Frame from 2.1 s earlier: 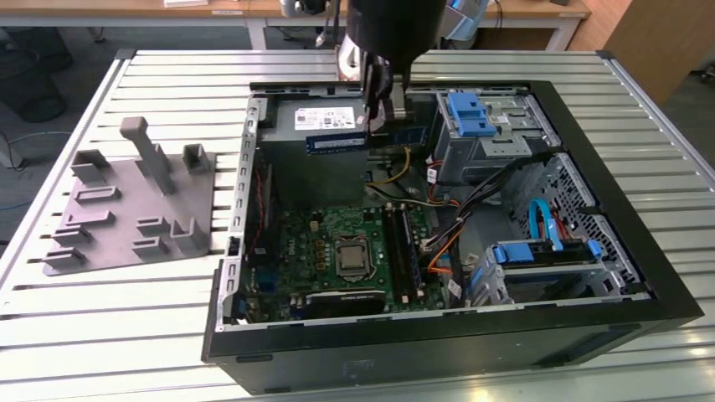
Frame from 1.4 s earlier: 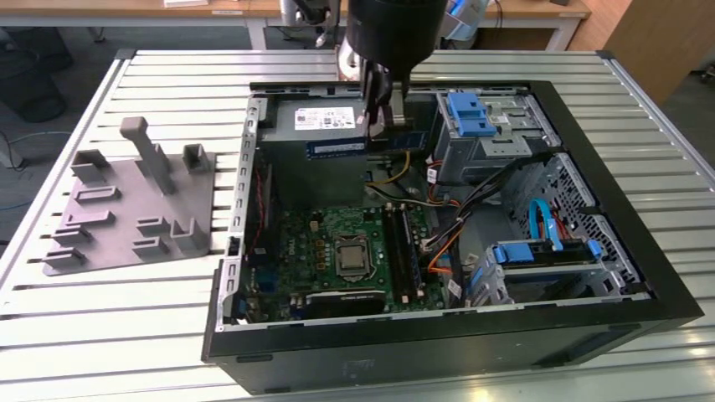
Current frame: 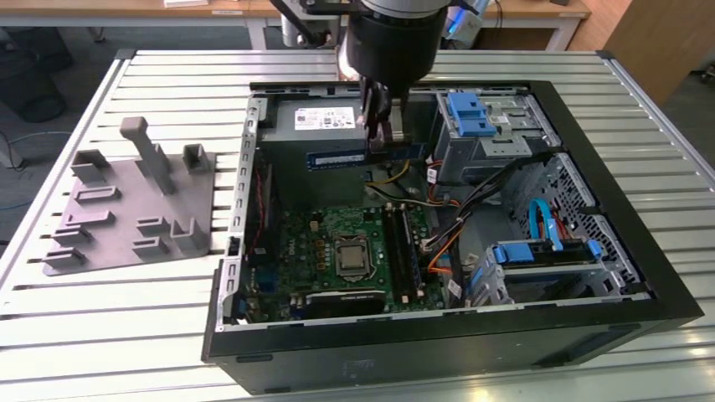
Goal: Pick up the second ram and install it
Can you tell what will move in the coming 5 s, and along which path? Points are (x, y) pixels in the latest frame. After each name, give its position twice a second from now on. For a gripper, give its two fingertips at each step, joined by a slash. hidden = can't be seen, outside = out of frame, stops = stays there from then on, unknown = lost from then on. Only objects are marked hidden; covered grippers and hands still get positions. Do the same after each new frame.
blue RAM stick: (366, 157) (366, 166) (367, 172) (369, 175) (373, 176) (376, 179) (379, 182) (380, 187) (382, 191) (384, 197) (386, 202)
gripper: (373, 162)/(374, 165) (374, 171)/(375, 173) (374, 177)/(375, 179) (374, 180)/(375, 183) (381, 181)/(381, 184) (386, 183)/(387, 186) (387, 188)/(387, 191) (388, 193)/(388, 195) (390, 196)/(390, 199) (391, 200)/(391, 203) (392, 205)/(393, 208)

